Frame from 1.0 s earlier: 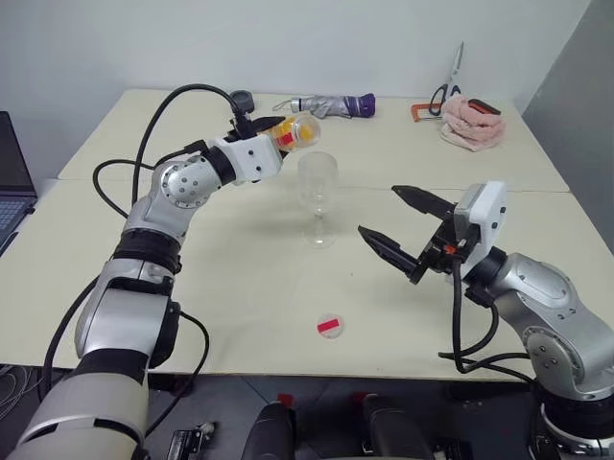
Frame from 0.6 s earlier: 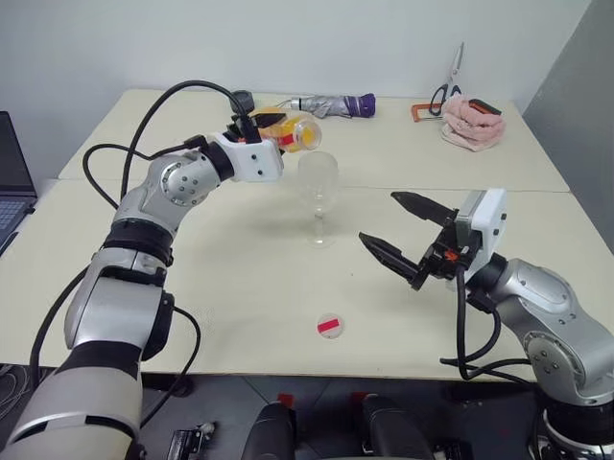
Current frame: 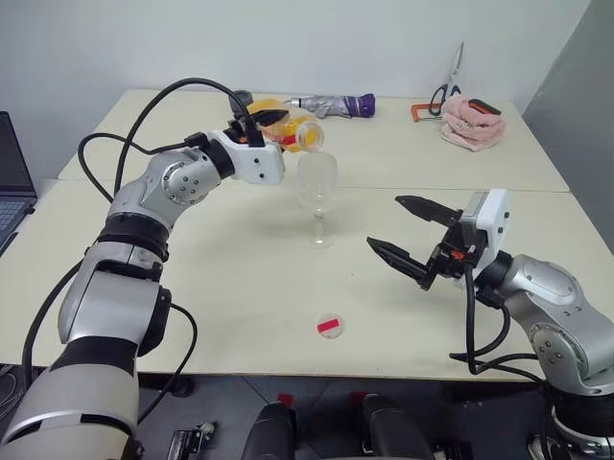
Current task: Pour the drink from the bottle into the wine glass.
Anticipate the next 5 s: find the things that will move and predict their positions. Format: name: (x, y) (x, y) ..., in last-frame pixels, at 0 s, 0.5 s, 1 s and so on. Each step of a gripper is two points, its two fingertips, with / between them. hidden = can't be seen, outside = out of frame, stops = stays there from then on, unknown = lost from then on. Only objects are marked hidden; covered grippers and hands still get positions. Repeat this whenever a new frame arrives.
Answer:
clear bottle of orange drink: (281, 124) (284, 122) (286, 123) (282, 116) (279, 114) (276, 113) (276, 110) (276, 110) (276, 109) (276, 109) (284, 109)
left gripper: (289, 112)/(283, 149) (292, 111)/(284, 149) (295, 113)/(286, 150) (291, 107)/(283, 145) (288, 105)/(280, 143) (284, 103)/(277, 141) (283, 99)/(276, 139) (284, 99)/(276, 138) (283, 97)/(276, 137) (284, 99)/(277, 138) (286, 93)/(282, 132)

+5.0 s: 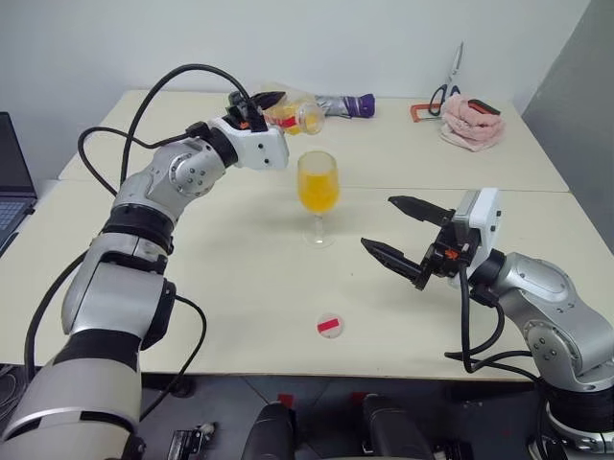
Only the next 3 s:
clear bottle of orange drink: (284, 109) (248, 103) (201, 182) (196, 195) stops
left gripper: (286, 93)/(282, 132) (231, 91)/(269, 109) (174, 179)/(211, 179) (168, 191)/(207, 193) (166, 187)/(214, 197) (168, 193)/(213, 203) (160, 208)/(205, 217)
right gripper: (361, 239)/(388, 198) (355, 238)/(383, 195) (326, 266)/(347, 221) (316, 267)/(336, 223) (315, 259)/(337, 217) (326, 269)/(349, 226) (370, 260)/(401, 234)

